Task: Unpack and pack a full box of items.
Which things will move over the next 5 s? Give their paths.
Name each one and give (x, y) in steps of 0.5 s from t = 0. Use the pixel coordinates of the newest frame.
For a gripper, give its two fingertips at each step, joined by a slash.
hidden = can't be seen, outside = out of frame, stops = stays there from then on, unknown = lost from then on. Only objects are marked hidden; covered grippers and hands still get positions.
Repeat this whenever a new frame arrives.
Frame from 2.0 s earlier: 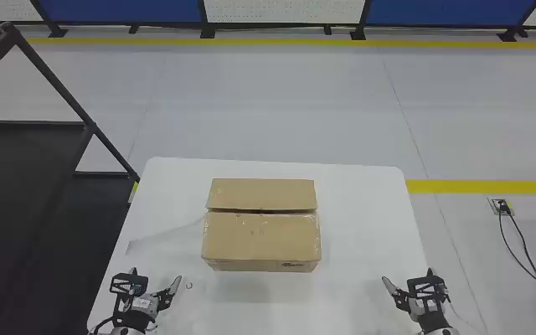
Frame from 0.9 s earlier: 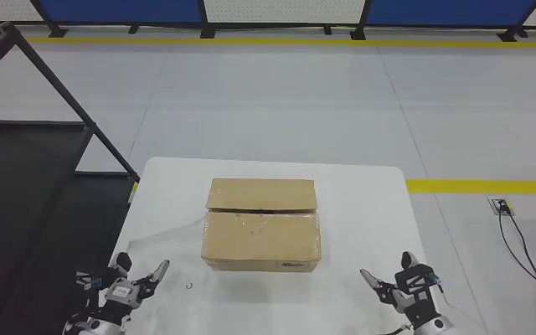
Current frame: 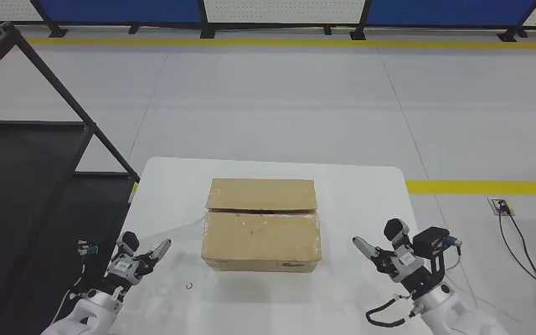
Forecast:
robot's left gripper: (129, 234)/(172, 242) (134, 227)/(176, 235) (149, 218)/(187, 230) (157, 213)/(190, 223) (160, 216)/(191, 225) (158, 217)/(187, 225) (161, 218)/(190, 226) (160, 218)/(190, 227) (167, 224)/(195, 240) (184, 245)/(210, 277) (183, 251)/(210, 282)
robot's right gripper: (353, 242)/(393, 222) (352, 223)/(380, 206) (333, 217)/(353, 203) (321, 219)/(330, 203) (322, 216)/(325, 207) (324, 215)/(316, 210) (322, 241)/(310, 227) (320, 245)/(309, 229) (315, 272)/(299, 245) (305, 290)/(294, 261) (314, 257)/(297, 235)

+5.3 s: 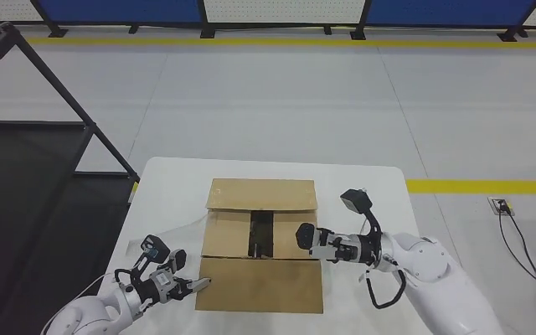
robot's left gripper: (183, 252)/(211, 282) (183, 252)/(212, 283) (183, 250)/(213, 280) (187, 252)/(217, 281) (188, 252)/(218, 282) (189, 254)/(220, 285) (189, 258)/(220, 290) (193, 263)/(223, 296) (187, 260)/(219, 290) (155, 246)/(188, 258) (169, 242)/(209, 252)
robot's right gripper: (314, 254)/(298, 232) (317, 204)/(307, 218) (315, 191)/(308, 214) (314, 160)/(309, 181) (315, 157)/(310, 177) (300, 141)/(306, 162) (288, 145)/(305, 163) (281, 154)/(301, 172) (281, 148)/(301, 165) (270, 145)/(280, 157) (267, 168)/(271, 178)

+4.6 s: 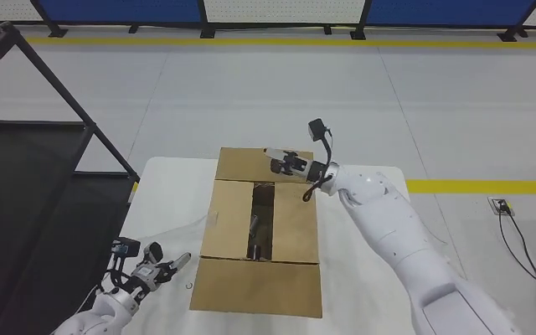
robot's left gripper: (156, 246)/(191, 256) (172, 242)/(212, 254) (177, 246)/(216, 262) (168, 246)/(207, 259) (151, 248)/(187, 256) (149, 251)/(181, 262) (156, 245)/(195, 269) (174, 239)/(220, 268) (179, 227)/(228, 248) (171, 224)/(221, 242) (155, 224)/(207, 236)
robot's right gripper: (266, 150)/(274, 161) (265, 171)/(270, 182) (249, 189)/(263, 202) (242, 192)/(263, 207) (237, 196)/(258, 212) (234, 194)/(250, 211) (230, 182)/(240, 201) (222, 171)/(232, 192) (216, 175)/(228, 195) (217, 176)/(228, 196) (222, 170)/(232, 191)

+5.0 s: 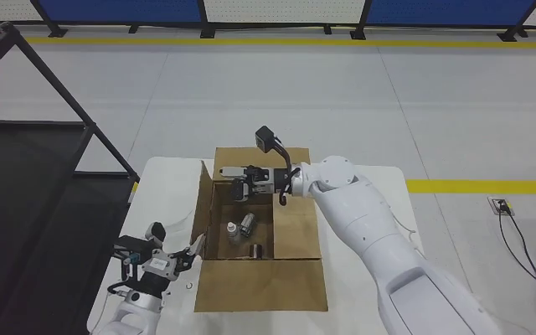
robot's left gripper: (155, 224)/(207, 236) (133, 230)/(185, 237) (122, 234)/(171, 239) (123, 241)/(167, 246) (109, 248)/(144, 250) (143, 255)/(179, 260) (156, 240)/(193, 246) (139, 239)/(177, 242) (135, 245)/(172, 247) (108, 254)/(145, 260) (112, 254)/(150, 265)
robot's right gripper: (222, 170)/(232, 191) (242, 161)/(246, 181) (236, 167)/(243, 186) (218, 180)/(232, 199) (213, 182)/(229, 201) (212, 181)/(228, 200) (214, 181)/(230, 199) (213, 181)/(229, 199) (212, 181)/(229, 199) (194, 180)/(217, 196) (184, 180)/(211, 196)

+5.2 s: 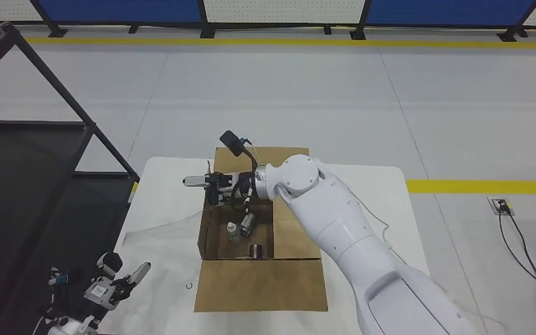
robot's left gripper: (112, 254)/(150, 265) (111, 252)/(150, 263) (111, 251)/(150, 262) (122, 251)/(153, 272) (146, 242)/(184, 262) (140, 231)/(187, 236) (122, 234)/(168, 232) (120, 237)/(165, 234) (125, 239)/(170, 237) (130, 240)/(175, 241) (130, 243)/(174, 242)
robot's right gripper: (184, 180)/(211, 196) (173, 186)/(204, 200) (167, 190)/(201, 202) (162, 190)/(201, 201) (153, 186)/(191, 197) (149, 192)/(188, 201) (151, 183)/(188, 190) (166, 169)/(196, 177) (167, 168)/(197, 176) (174, 164)/(200, 172) (174, 172)/(198, 175)

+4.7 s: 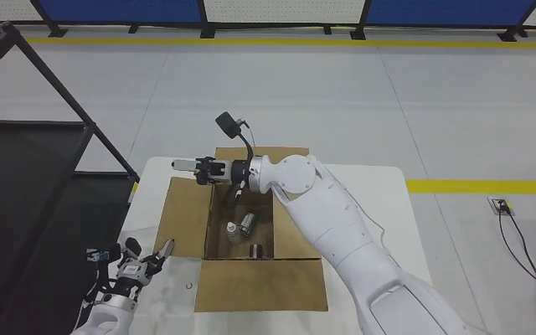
robot's left gripper: (130, 240)/(175, 241) (126, 245)/(170, 242) (114, 246)/(157, 241) (101, 243)/(140, 239) (113, 235)/(149, 245) (178, 224)/(219, 256) (183, 224)/(225, 257) (209, 225)/(249, 266) (252, 232)/(292, 281) (280, 242)/(320, 289) (281, 215)/(315, 230)
robot's right gripper: (174, 164)/(199, 173) (178, 174)/(200, 176) (177, 177)/(201, 178) (180, 178)/(205, 179) (202, 193)/(223, 185) (253, 224)/(270, 200) (253, 224)/(270, 199) (256, 239)/(275, 208) (293, 256)/(314, 221) (313, 276)/(335, 226) (365, 286)/(388, 236)

